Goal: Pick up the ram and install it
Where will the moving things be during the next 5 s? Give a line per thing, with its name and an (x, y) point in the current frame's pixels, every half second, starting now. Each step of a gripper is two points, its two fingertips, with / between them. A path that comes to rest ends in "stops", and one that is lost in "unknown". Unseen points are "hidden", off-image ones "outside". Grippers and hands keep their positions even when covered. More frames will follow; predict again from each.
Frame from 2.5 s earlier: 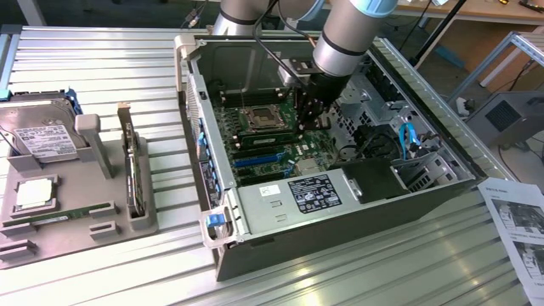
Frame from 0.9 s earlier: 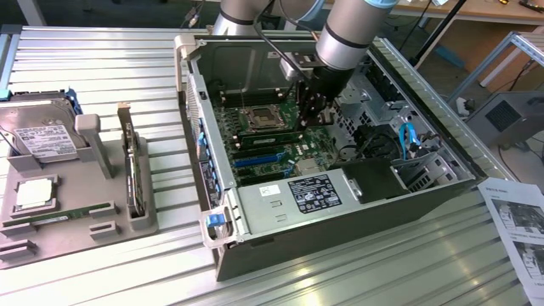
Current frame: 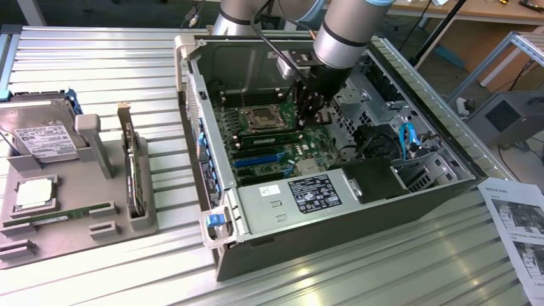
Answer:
black robot gripper: (295, 128)/(294, 126) (291, 129)/(291, 127) (285, 129)/(285, 127) (280, 129)/(279, 127) (273, 129)/(272, 127) (268, 129)/(268, 127) (266, 130)/(265, 128) (266, 132)/(265, 129) stops

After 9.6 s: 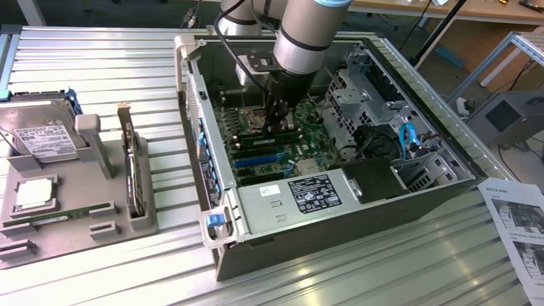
black robot gripper: (264, 133)/(264, 130) (260, 133)/(259, 131) (256, 134)/(255, 131) (252, 134)/(251, 132) (248, 135)/(247, 132) (246, 136)/(245, 133) stops

